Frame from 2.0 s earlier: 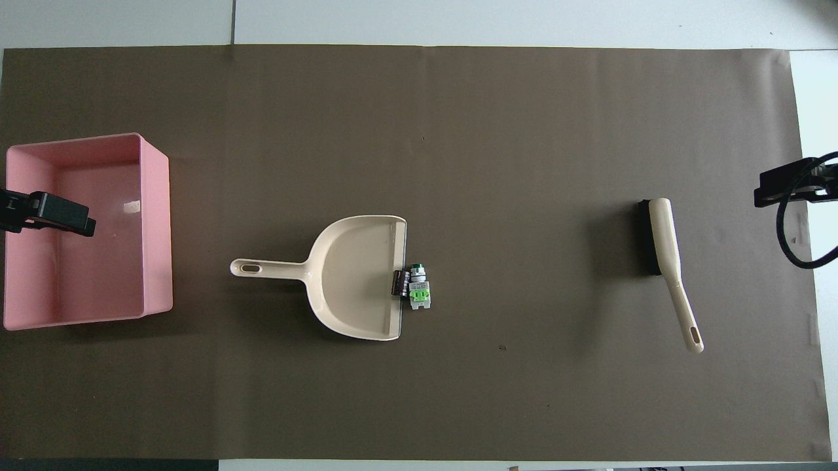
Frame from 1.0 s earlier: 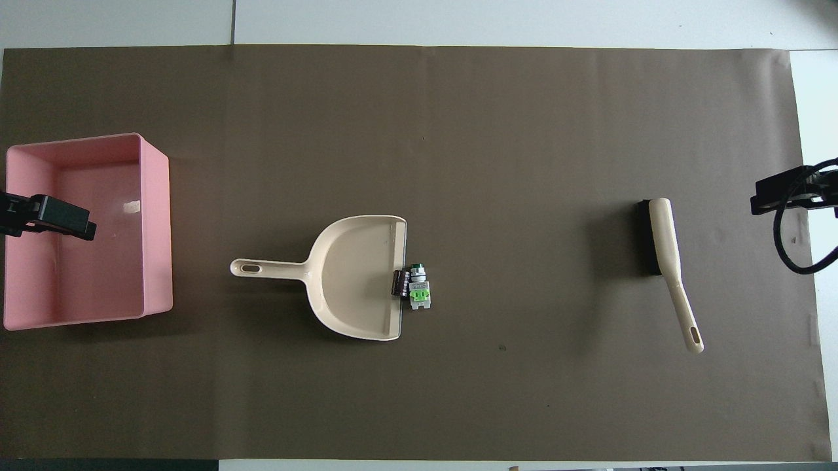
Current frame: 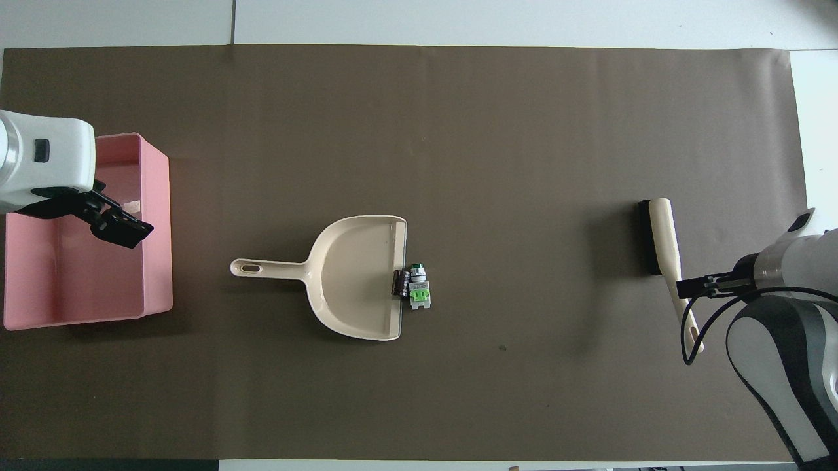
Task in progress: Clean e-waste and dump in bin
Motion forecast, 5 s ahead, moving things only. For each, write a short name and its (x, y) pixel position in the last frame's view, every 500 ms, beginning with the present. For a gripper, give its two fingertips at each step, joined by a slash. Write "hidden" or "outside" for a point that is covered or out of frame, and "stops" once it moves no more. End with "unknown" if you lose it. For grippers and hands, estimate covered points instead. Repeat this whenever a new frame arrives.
beige dustpan: (338, 276) (338, 276) (338, 276) (338, 276) (338, 276) (335, 270) (316, 263) (301, 264) (304, 263) (314, 265) (312, 258)
beige hand brush with black bristles: (669, 267) (669, 267) (669, 267) (670, 266) (672, 264) (622, 261) (538, 292) (491, 311) (446, 312) (378, 321) (363, 324)
green and grey push-button switch: (419, 288) (419, 288) (419, 288) (419, 288) (419, 288) (419, 288) (419, 288) (419, 288) (419, 288) (361, 290) (322, 285)
small dark capacitor: (401, 283) (401, 283) (401, 283) (401, 283) (401, 283) (404, 275) (404, 270) (403, 270) (403, 270) (359, 242) (331, 223)
robot's left gripper: (139, 228)/(93, 189) (211, 240)/(189, 191) (264, 269)/(252, 225) (272, 288)/(265, 247) (278, 289)/(273, 251) (279, 281)/(276, 264) (261, 274)/(259, 257) (236, 269)/(236, 251) (242, 268)/(241, 251) (256, 276)/(256, 259) (254, 266)/(254, 249)
robot's right gripper: (735, 284)/(682, 289) (723, 305)/(674, 310) (711, 303)/(664, 307) (694, 305)/(670, 307) (685, 306)/(673, 307) (654, 291)/(640, 292) (545, 333)/(531, 333) (496, 350)/(482, 350) (457, 348)/(444, 348) (373, 349)/(360, 349) (361, 368)/(346, 368)

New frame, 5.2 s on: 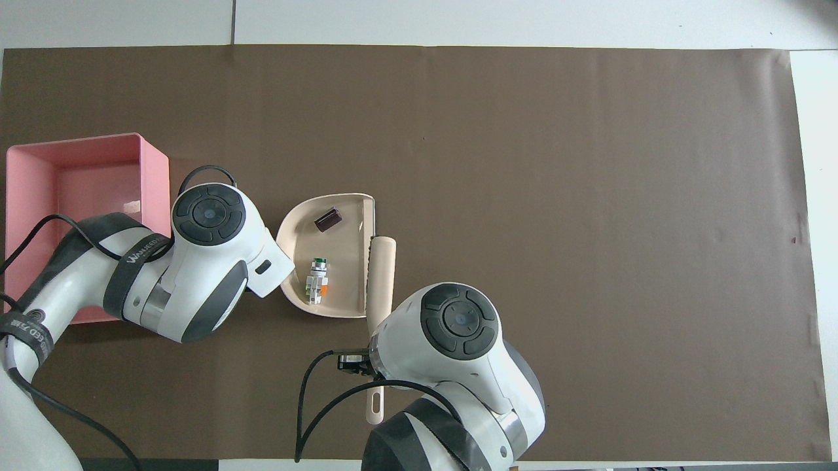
beige dustpan: (306, 253) (297, 246) (217, 227) (118, 224) (50, 226) (3, 225) (2, 215) (2, 200) (1, 166) (1, 165) (15, 197)
beige hand brush with black bristles: (378, 323) (534, 275) (638, 256) (681, 253) (686, 256) stops
green and grey push-button switch: (317, 280) (306, 275) (229, 259) (131, 258) (58, 261) (2, 263) hidden (80, 238) (122, 230) stops
small dark capacitor: (327, 220) (314, 204) (238, 180) (140, 173) (63, 179) (3, 187) (64, 259) (141, 293) stops
robot's left gripper: (246, 261)/(247, 244) (238, 254)/(239, 237) (157, 235)/(158, 216) (27, 232)/(28, 211) outside outside outside outside outside outside outside
robot's right gripper: (392, 365)/(376, 365) (545, 322)/(529, 321) (672, 299)/(656, 300) (697, 297)/(683, 298) (708, 300)/(695, 301) (703, 301)/(690, 302) (719, 290)/(672, 293) (726, 230)/(670, 231) (809, 195)/(738, 190) outside/(817, 206) outside/(800, 206)

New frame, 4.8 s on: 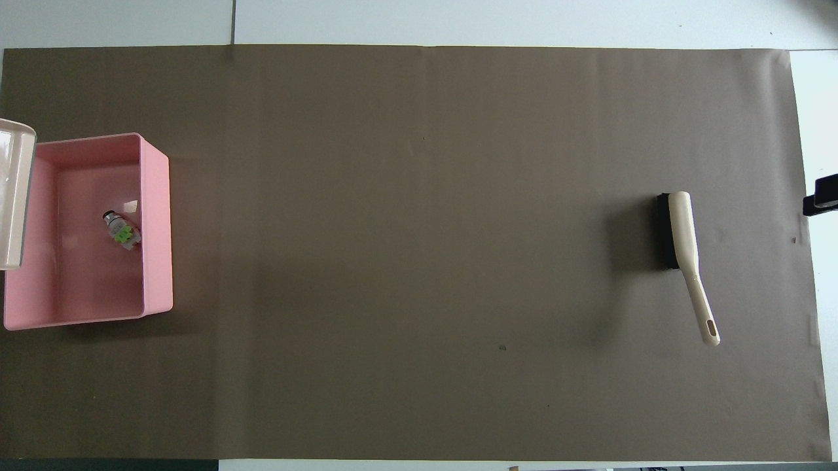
beige dustpan: (3, 194) (34, 203) (142, 231) (256, 253) (286, 258) (296, 259) stops
robot's left gripper: outside outside (43, 217)/(50, 195) (199, 243)/(203, 225) (223, 255)/(225, 237) (234, 262)/(236, 245) (237, 281)/(233, 249) (180, 273)/(159, 227) (142, 249)/(95, 219) (117, 213)/(55, 205) (77, 223)/(7, 223)
robot's right gripper: outside/(812, 206) outside/(791, 205) outside/(793, 206) outside/(793, 206) outside/(795, 206) outside/(795, 206) outside/(792, 204) (836, 212)/(756, 203) stops

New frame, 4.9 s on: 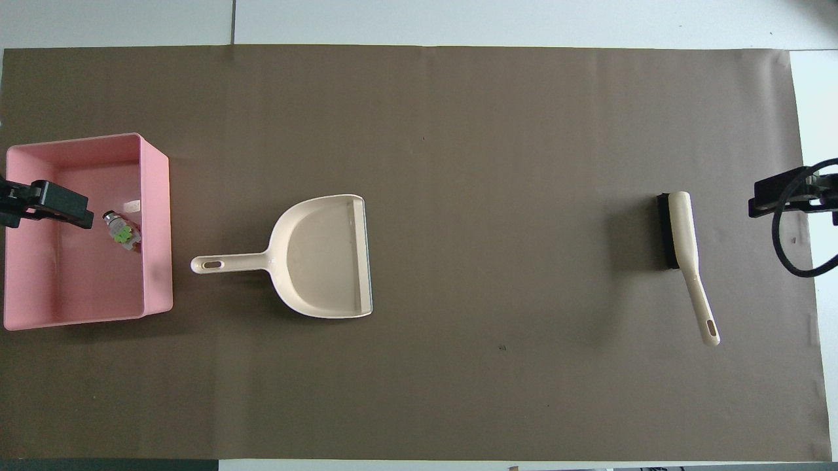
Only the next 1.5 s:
robot's left gripper: (80, 218)/(11, 218) (67, 234)/outside stops

